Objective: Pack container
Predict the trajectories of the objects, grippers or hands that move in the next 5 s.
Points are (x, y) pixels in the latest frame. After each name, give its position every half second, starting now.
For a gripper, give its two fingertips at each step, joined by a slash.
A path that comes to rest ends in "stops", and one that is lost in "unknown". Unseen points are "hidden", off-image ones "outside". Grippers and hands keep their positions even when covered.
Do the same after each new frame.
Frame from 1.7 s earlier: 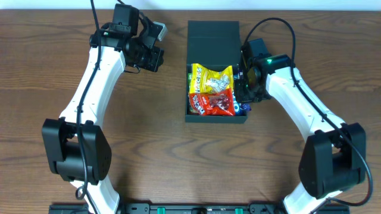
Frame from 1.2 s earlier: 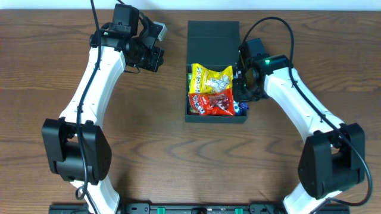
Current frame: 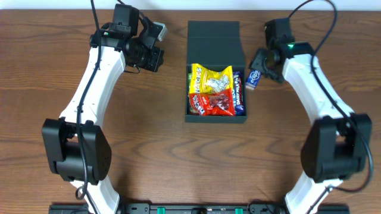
small blue Eclipse mint pack: (254, 79) (254, 79) (253, 79) (254, 80) (260, 77) (255, 73) (233, 86) (231, 93) (230, 93) (226, 94) (226, 94)
left gripper: (160, 62)/(161, 59) (160, 62)/(161, 59) (160, 62)/(161, 59) (160, 62)/(161, 59) (160, 62)/(161, 59) (160, 62)/(161, 59) (160, 62)/(161, 59) (161, 60)/(162, 57) (161, 59)/(163, 56) (161, 59)/(163, 56) (166, 58)/(167, 55)
right gripper: (251, 67)/(264, 73) (246, 74)/(261, 80) (246, 74)/(260, 80) (248, 76)/(261, 80) (254, 73)/(266, 75) (249, 70)/(261, 71) (226, 82)/(240, 81) (223, 80)/(240, 80) (227, 80)/(241, 80) (230, 89)/(235, 89) (245, 69)/(248, 71)

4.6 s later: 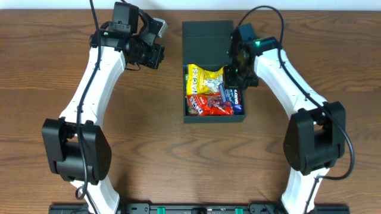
dark green box with hinged lid: (213, 74) (213, 74) (213, 74) (213, 74) (211, 73) (208, 73) (209, 70) (212, 84) (214, 99) stops
left gripper: (161, 59)/(163, 56) (167, 58)/(168, 55) (177, 58)/(177, 55) (177, 52)/(177, 50) (181, 54)/(181, 52) (180, 54)/(180, 52) (178, 45)/(178, 42) (180, 45)/(180, 42) (190, 67)/(191, 64) (199, 91)/(201, 89) (202, 102)/(204, 100)
right gripper: (229, 83)/(233, 83) (249, 66)/(252, 68) (250, 58)/(251, 61) (240, 55)/(241, 57) (238, 51)/(238, 53) (233, 45)/(234, 47) (238, 46)/(238, 49) (243, 48)/(244, 50) (255, 61)/(257, 63) (266, 69)/(267, 71) (263, 85)/(264, 89)

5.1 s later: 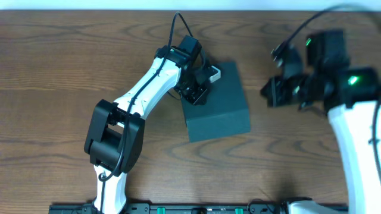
dark green box with hinged lid: (214, 100) (214, 100) (213, 95) (213, 93) (213, 93) (213, 93) (206, 92) stops
left gripper: (202, 103)/(204, 100) (202, 103)/(204, 100) (202, 103)/(204, 101) (191, 94)/(193, 91) (176, 79)/(177, 77) (177, 81)/(179, 78) (178, 81)/(179, 78) (140, 82)/(141, 79) (140, 121)/(139, 118) (155, 140)/(152, 138) (161, 146)/(158, 144)
right gripper: (261, 91)/(262, 95) (235, 130)/(235, 133) (231, 123)/(231, 126) (240, 116)/(240, 119) (260, 113)/(259, 116) (246, 106)/(246, 109) (238, 106)/(237, 109) (258, 97)/(257, 100) (290, 152)/(307, 160) (284, 169)/(312, 179) (277, 170)/(308, 180)

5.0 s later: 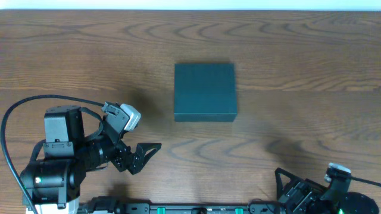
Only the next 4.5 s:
left gripper: (161, 146)/(158, 144) (144, 125)/(125, 123) (130, 124)/(98, 124) stops
right gripper: (277, 170)/(308, 180) (277, 170)/(308, 180) (277, 170)/(308, 180) (277, 170)/(308, 180) (277, 170)/(308, 180) (282, 154)/(311, 164) (278, 140)/(308, 151) (266, 140)/(294, 152) stops

